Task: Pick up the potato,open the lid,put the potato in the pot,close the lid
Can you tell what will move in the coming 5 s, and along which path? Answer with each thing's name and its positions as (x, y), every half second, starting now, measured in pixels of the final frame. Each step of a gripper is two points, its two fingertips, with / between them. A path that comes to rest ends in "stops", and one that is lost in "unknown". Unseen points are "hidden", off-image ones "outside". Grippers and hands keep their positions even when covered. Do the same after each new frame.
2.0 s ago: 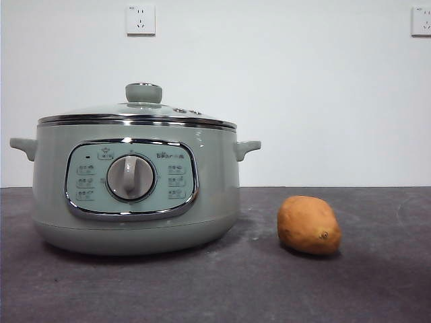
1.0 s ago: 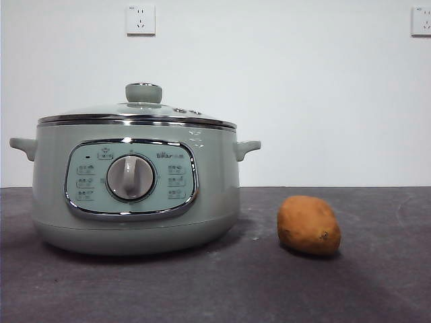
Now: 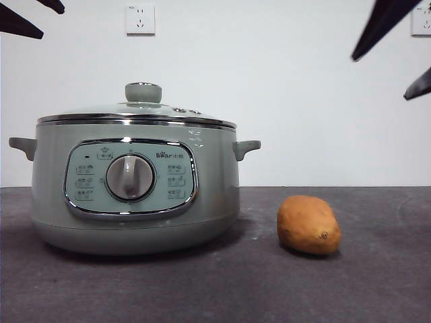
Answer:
orange-brown potato: (308, 225) (308, 225) (314, 226) (359, 136) (383, 99) (386, 96) (304, 56) (186, 68) hidden hidden hidden
glass pot lid with knob: (138, 111) (138, 111) (138, 111) (138, 111) (138, 111) (138, 111) (105, 16) hidden hidden hidden (77, 0)
left gripper: (42, 36)/(63, 11) (44, 31)/(65, 7) (44, 30)/(65, 6) (80, 28)/(108, 2) (117, 82)/(157, 71) (128, 101)/(163, 98) outside outside outside outside outside
right gripper: (354, 59)/(405, 98) (284, 177)/(355, 188) (279, 225)/(343, 221) (320, 142)/(389, 132) (341, 105)/(412, 95) (344, 103)/(415, 92) (270, 51)/(335, 64) (158, 63)/(210, 76) (127, 179)/(177, 188) (109, 177)/(178, 188) (223, 23)/(229, 23)

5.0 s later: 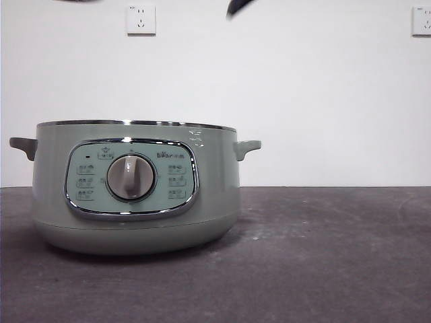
glass pot lid with knob: (77, 0) (111, 63) (138, 106) (141, 111) stops
left gripper: outside (106, 34)/(143, 40) (131, 92)/(166, 93) (131, 100)/(170, 99) outside outside outside outside outside outside outside
right gripper: (228, 16)/(232, 16) outside outside outside outside outside (354, 37)/(359, 44) (365, 65)/(371, 72) stops

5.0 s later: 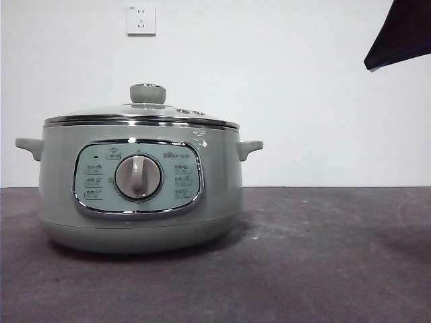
right gripper: (365, 65)/(371, 72) (389, 44)/(395, 52) outside outside outside outside outside outside outside outside outside

